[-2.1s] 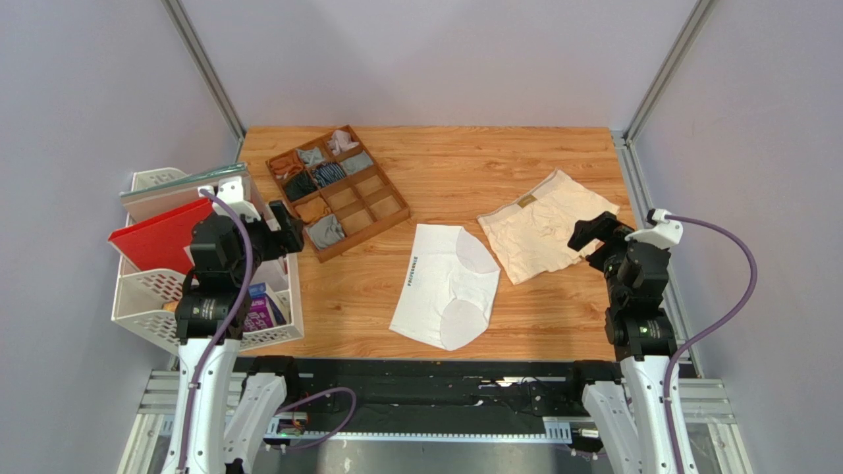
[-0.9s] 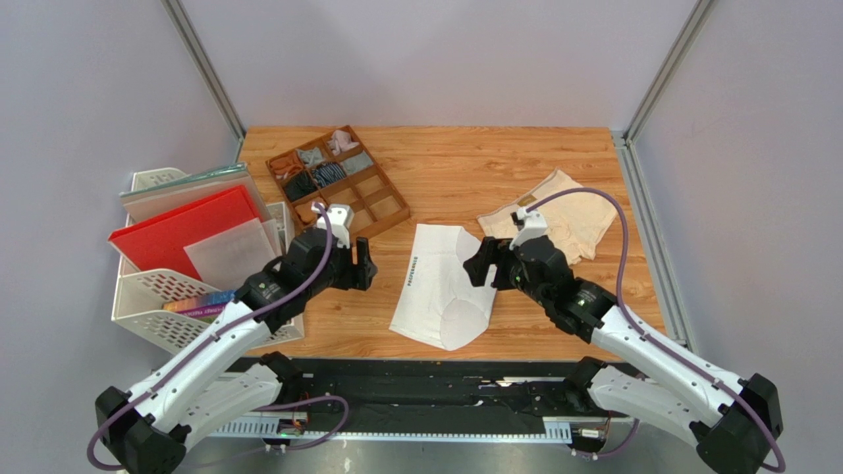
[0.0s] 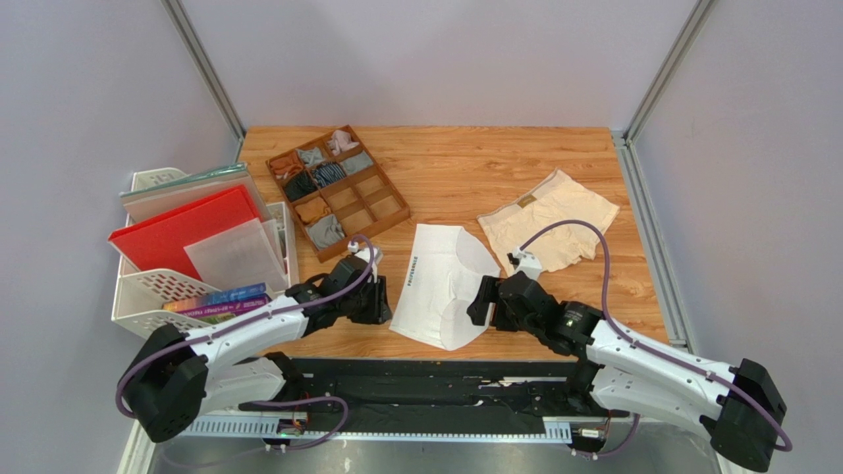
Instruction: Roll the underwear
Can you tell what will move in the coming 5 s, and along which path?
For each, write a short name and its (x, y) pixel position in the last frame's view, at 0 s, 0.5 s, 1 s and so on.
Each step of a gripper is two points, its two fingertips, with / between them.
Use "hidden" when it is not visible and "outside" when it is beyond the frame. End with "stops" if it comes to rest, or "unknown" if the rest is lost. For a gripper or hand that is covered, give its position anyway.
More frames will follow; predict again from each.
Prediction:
robot's left gripper: (380, 315)/(391, 316) (386, 324)/(396, 325) (392, 326)/(394, 326) (394, 327)/(394, 327) (392, 329)/(392, 329) (392, 329)/(392, 329) (392, 329)/(392, 329) (391, 330)/(391, 330) (388, 323)/(388, 323) (383, 335)/(388, 335) (388, 333)/(395, 333)
robot's right gripper: (469, 312)/(498, 315) (471, 314)/(500, 318) (471, 315)/(500, 319) (460, 336)/(485, 335) (442, 341)/(457, 339) (441, 347)/(452, 345) (442, 349)/(453, 347) (441, 351)/(448, 349) stops

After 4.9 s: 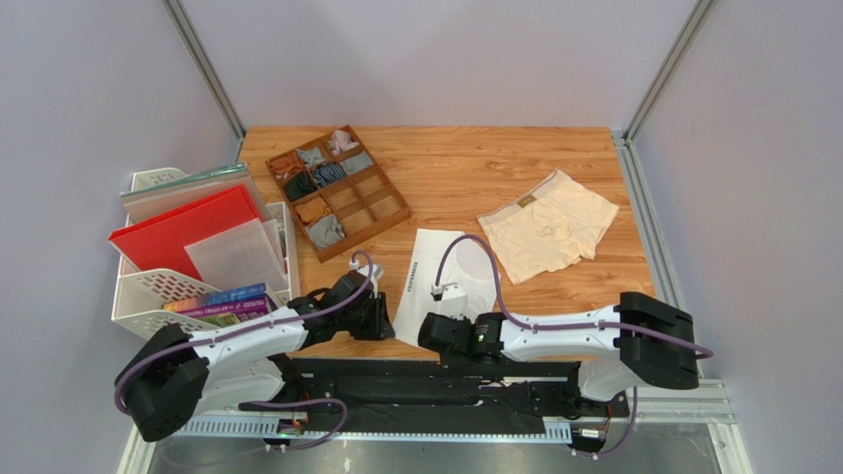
robot's left gripper: (386, 333)/(393, 334) (394, 332)/(394, 332) (392, 332)/(392, 332) (388, 326)/(388, 326) (401, 307)/(401, 307) (407, 288)/(407, 288) (409, 291)/(409, 291) stops
robot's right gripper: (446, 352)/(446, 352) (446, 352)/(446, 352) (446, 353)/(446, 353) (446, 343)/(446, 343) (460, 320)/(460, 320) (464, 303)/(464, 303) (455, 311)/(465, 309) (449, 315)/(458, 313) stops

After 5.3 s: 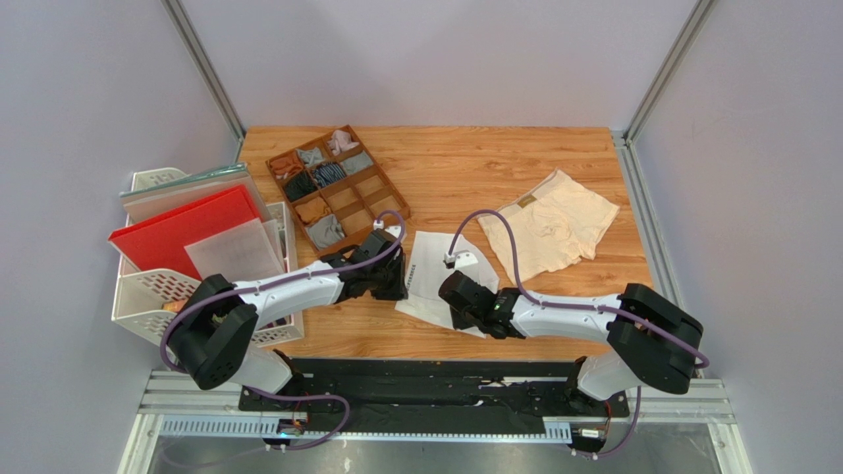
robot's left gripper: (407, 296)/(407, 296) (407, 295)/(407, 295) (407, 295)/(407, 295) (407, 295)/(407, 295) (407, 294)/(407, 294) (407, 293)/(407, 293) (407, 293)/(407, 293) (409, 287)/(409, 287) (411, 279)/(411, 279) stops
robot's right gripper: (455, 313)/(455, 313) (455, 309)/(455, 309) (452, 312)/(458, 310) (447, 315)/(456, 312) (450, 312)/(451, 312) (455, 314)/(457, 313) (455, 312)/(455, 312) (450, 308)/(455, 307) (439, 309)/(454, 304) (447, 306)/(461, 301) (453, 301)/(465, 298)

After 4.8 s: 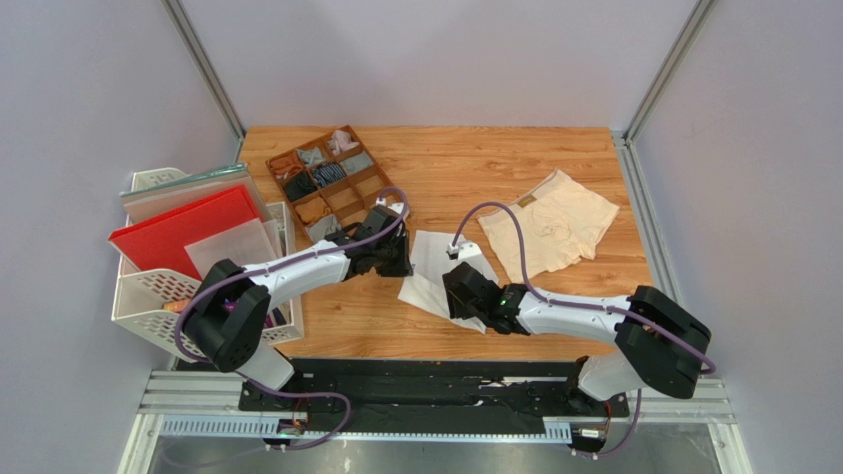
white underwear: (448, 279) (448, 279) (448, 279) (448, 279) (448, 278) (448, 274) (445, 263) (443, 250) (443, 243) (443, 239) (443, 233)
robot's left gripper: (412, 273)/(412, 273) (412, 273)/(412, 273) (412, 273)/(412, 273) (412, 273)/(412, 273) (411, 270)/(411, 270) (414, 260)/(414, 260) (415, 249)/(415, 249) (415, 231)/(415, 231) (412, 222)/(412, 222) (412, 218)/(412, 218) (413, 210)/(413, 210)
robot's right gripper: (451, 302)/(464, 298) (451, 303)/(462, 300) (455, 304)/(458, 304) (461, 302)/(461, 302) (465, 296)/(465, 296) (466, 280)/(466, 280) (467, 262)/(467, 262) (465, 244)/(465, 244) (461, 228)/(461, 228) (464, 226)/(464, 226) (464, 219)/(464, 219)

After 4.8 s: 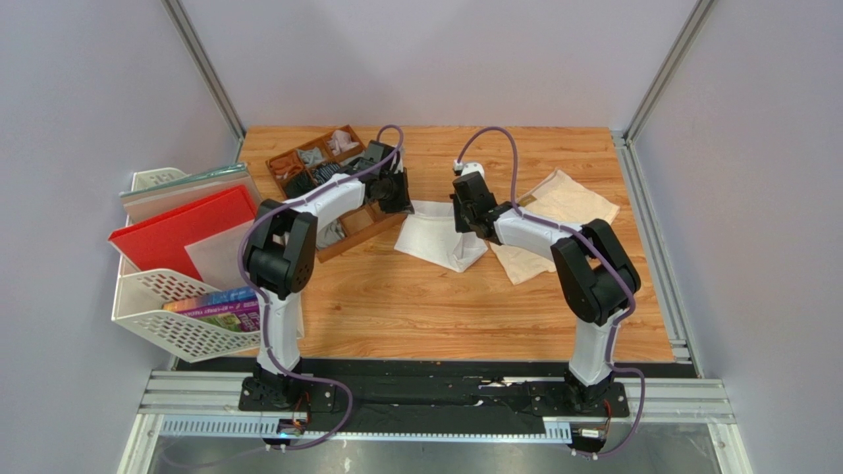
white underwear: (443, 234) (443, 230) (443, 227) (443, 226) (443, 226) (442, 230) (436, 267) (432, 303) (432, 315) stops
robot's left gripper: (413, 211)/(413, 211) (413, 208)/(413, 208) (410, 204)/(431, 200) (400, 203)/(424, 200) (393, 236)/(416, 234) (384, 253)/(407, 250) (375, 261)/(398, 259) (372, 281)/(394, 281) (385, 290)/(404, 293) (411, 303)/(428, 305) (416, 304)/(432, 305)
robot's right gripper: (463, 220)/(463, 220) (465, 213)/(465, 213) (462, 206)/(463, 206) (455, 206)/(468, 204) (429, 221)/(440, 219) (423, 241)/(433, 239) (421, 278)/(431, 276) (425, 336)/(437, 330) (449, 307)/(461, 303) (455, 331)/(469, 325) (452, 337)/(464, 331)

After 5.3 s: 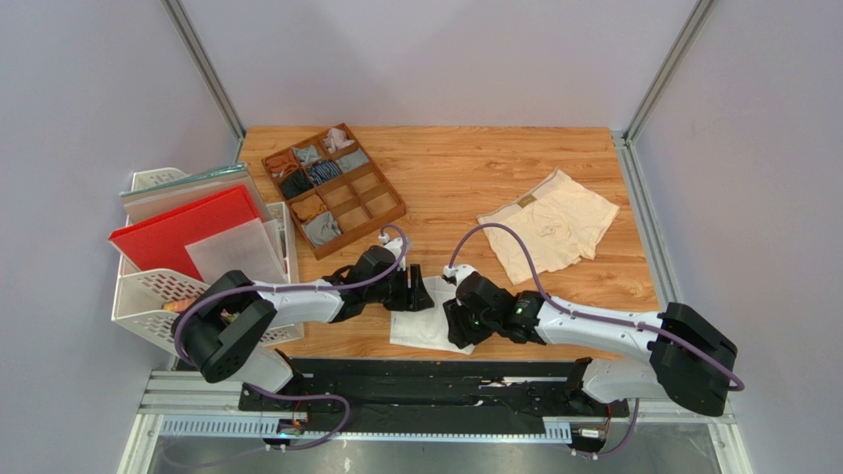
robot's left gripper: (416, 303)/(433, 304) (416, 303)/(433, 303) (416, 302)/(433, 303) (415, 302)/(432, 302) (411, 302)/(429, 303) (404, 287)/(423, 290) (397, 283)/(413, 288) (399, 286)/(409, 290) (401, 287)/(407, 289) stops
robot's right gripper: (450, 340)/(462, 333) (456, 346)/(466, 339) (473, 337)/(473, 337) (493, 322)/(493, 322) (493, 323)/(502, 320) (466, 322)/(472, 320) (469, 331)/(474, 330) stops

